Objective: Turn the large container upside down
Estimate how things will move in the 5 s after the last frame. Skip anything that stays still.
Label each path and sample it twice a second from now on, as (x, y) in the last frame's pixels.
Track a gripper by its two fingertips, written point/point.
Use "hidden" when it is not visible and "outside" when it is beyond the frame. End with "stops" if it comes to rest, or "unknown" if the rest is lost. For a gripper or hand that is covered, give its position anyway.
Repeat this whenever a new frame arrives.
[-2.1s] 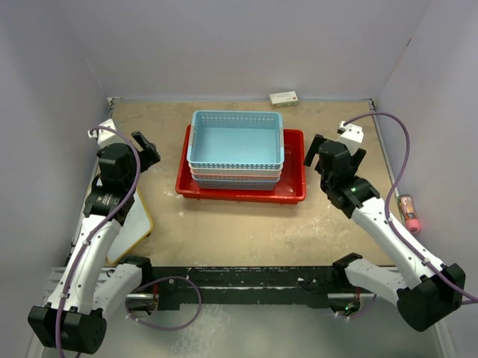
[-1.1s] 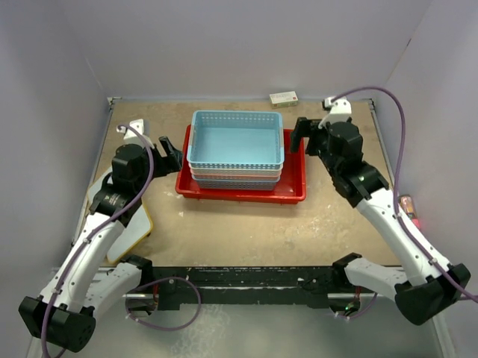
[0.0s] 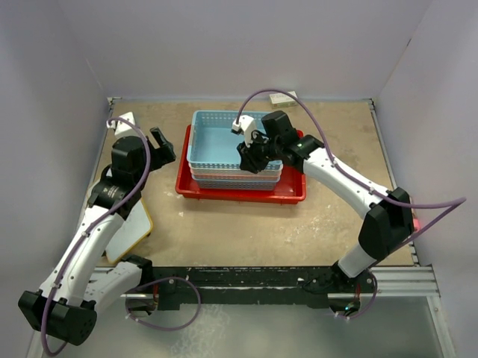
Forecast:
light blue perforated basket: (236, 144) (237, 146) (282, 138) (347, 134) (335, 145) (323, 134) (327, 138) (338, 138) (349, 144) (364, 152) (365, 147)
robot's left gripper: (148, 152)/(171, 144) (149, 153)/(172, 145) (151, 153)/(173, 145) (156, 152)/(179, 145) (173, 153)/(194, 149) stops
robot's right gripper: (240, 167)/(243, 162) (236, 163)/(236, 163) (262, 116)/(262, 116) (339, 127)/(339, 127) (343, 126)/(343, 126) (332, 118)/(332, 118) (341, 126)/(341, 126) (361, 127)/(365, 134) (378, 123)/(391, 135) (323, 150)/(343, 159) (334, 171)/(355, 186)

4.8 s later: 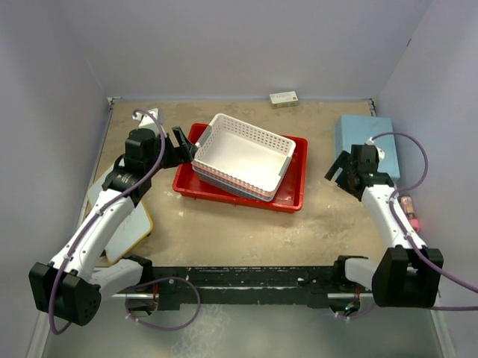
light blue perforated basket: (366, 150) (364, 143) (359, 137) stops
white perforated basket: (242, 156) (242, 156) (242, 156) (242, 156) (244, 155) (292, 131) (332, 141) (328, 179) (304, 174) (290, 165) (288, 172)
pink perforated basket: (241, 161) (241, 161) (241, 161) (241, 161) (241, 161) (244, 164) (246, 166) (245, 166) (235, 163) (221, 159) (214, 157)
grey-blue perforated basket: (240, 166) (240, 166) (240, 166) (240, 166) (241, 166) (243, 170) (245, 172) (244, 171) (235, 168) (220, 164) (214, 162)
large red tub: (240, 168) (240, 168) (240, 168) (240, 168) (240, 168) (240, 171) (240, 172) (239, 172) (235, 170) (223, 166) (216, 164)
robot's left gripper: (175, 151)/(196, 147) (175, 156)/(196, 152) (170, 158)/(192, 155) (162, 155)/(185, 149) (159, 157)/(182, 151) (164, 158)/(187, 154) (174, 155)/(196, 151) (179, 153)/(200, 150) stops
robot's right gripper: (331, 176)/(352, 190) (330, 153)/(350, 167) (294, 129)/(315, 132) (227, 170)/(242, 154) (234, 176)/(235, 176) (241, 153)/(241, 153) (324, 136)/(324, 136) (323, 178)/(323, 178) (289, 170)/(289, 171) (279, 157)/(279, 157) (294, 169)/(294, 169)

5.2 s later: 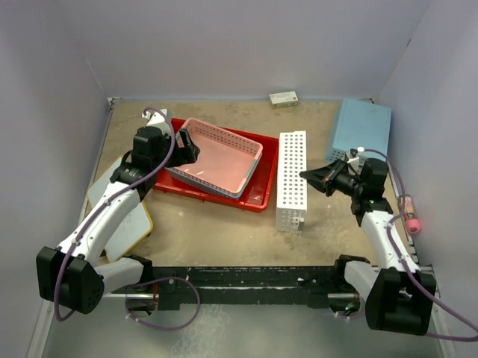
white perforated basket: (292, 181) (301, 181) (300, 182) (295, 181) (299, 176) (307, 188) (310, 193) (312, 198) (316, 215) (324, 216) (359, 219)
robot's right gripper: (301, 174)/(301, 174) (317, 177)/(317, 179) (308, 176)/(308, 176) (303, 174)/(303, 174) (322, 174)/(321, 179) (342, 174)/(349, 188) (303, 153)/(318, 159) (280, 145)/(296, 150) (288, 153)/(306, 157) (261, 202)/(279, 202) (288, 194)/(309, 197)

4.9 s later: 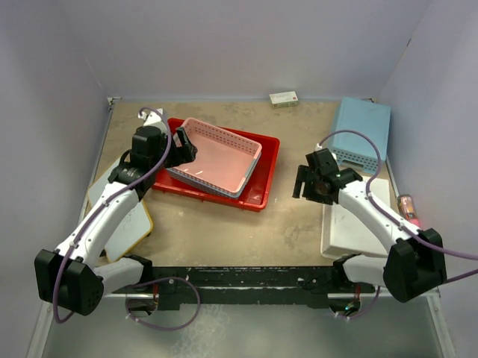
white perforated basket: (356, 219) (369, 219) (374, 219) stops
pink perforated basket: (214, 157) (214, 157) (214, 157) (213, 157) (213, 157) (218, 148) (244, 143) (290, 166) (269, 154) (267, 147) (280, 156)
grey-blue perforated basket: (213, 162) (213, 162) (213, 162) (213, 162) (212, 164) (211, 169) (211, 172) (211, 172) (191, 174) (185, 175) (184, 175)
large red tub: (214, 164) (214, 164) (214, 164) (214, 165) (212, 166) (209, 171) (208, 172) (208, 172) (186, 172) (182, 172) (181, 172)
robot's left gripper: (174, 153)/(196, 149) (175, 153)/(196, 149) (174, 154)/(196, 150) (162, 158)/(183, 149) (144, 152)/(165, 141) (144, 152)/(165, 140) (148, 145)/(169, 135) (175, 148)/(198, 144) (175, 147)/(198, 143) (178, 148)/(201, 145) (178, 149)/(201, 146)
robot's right gripper: (295, 196)/(316, 200) (302, 202)/(324, 209) (276, 186)/(296, 188) (203, 185)/(217, 171) (203, 182)/(204, 182) (204, 157)/(204, 157) (261, 137)/(261, 137) (284, 164)/(284, 164) (269, 149)/(269, 149) (270, 140)/(270, 140) (310, 144)/(313, 156)

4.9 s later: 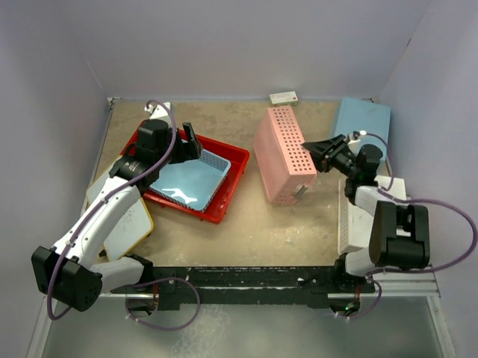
pink perforated basket: (285, 155) (268, 160) (271, 172) (279, 180) (279, 180) (286, 179) (271, 166) (262, 160) (274, 166) (284, 173) (291, 176)
robot's right gripper: (303, 144)/(302, 152) (314, 153)/(320, 166) (292, 140)/(304, 146) (261, 154)/(279, 160) (248, 157)/(264, 161) (260, 167)/(260, 167) (254, 144)/(255, 144) (266, 149)/(266, 149) (292, 155)/(292, 155) (311, 152)/(314, 160) (303, 160)/(317, 165)

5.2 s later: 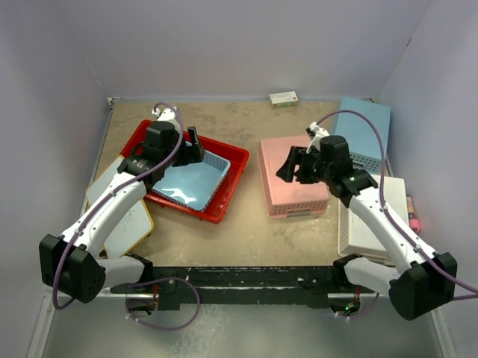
light blue perforated basket: (358, 135) (358, 135) (358, 135) (358, 135) (358, 135) (358, 135) (371, 134) stops
pink perforated basket: (293, 176) (293, 175) (291, 165) (289, 147) (289, 143) (293, 143) (313, 139) (317, 139) stops
grey-blue perforated basket: (184, 175) (184, 175) (184, 175) (184, 175) (184, 175) (184, 174) (207, 161) stops
large red tub: (181, 172) (181, 172) (181, 172) (181, 172) (181, 172) (181, 170) (204, 161) (208, 160) stops
robot's left gripper: (182, 154)/(204, 151) (183, 154)/(205, 151) (182, 155)/(204, 152) (180, 154)/(203, 151) (180, 154)/(202, 151) (178, 154)/(200, 151) (177, 154)/(200, 151) (177, 154)/(200, 151) (189, 156)/(212, 155) (226, 168)/(247, 172) (238, 170)/(254, 173)
robot's right gripper: (278, 172)/(294, 173) (277, 214)/(296, 211) (267, 197)/(286, 197) (269, 176)/(286, 178) (252, 160)/(271, 159) (241, 151)/(258, 151) (270, 141)/(288, 145) (267, 141)/(286, 145) (270, 147)/(290, 149) (279, 141)/(298, 146) (289, 150)/(310, 155)

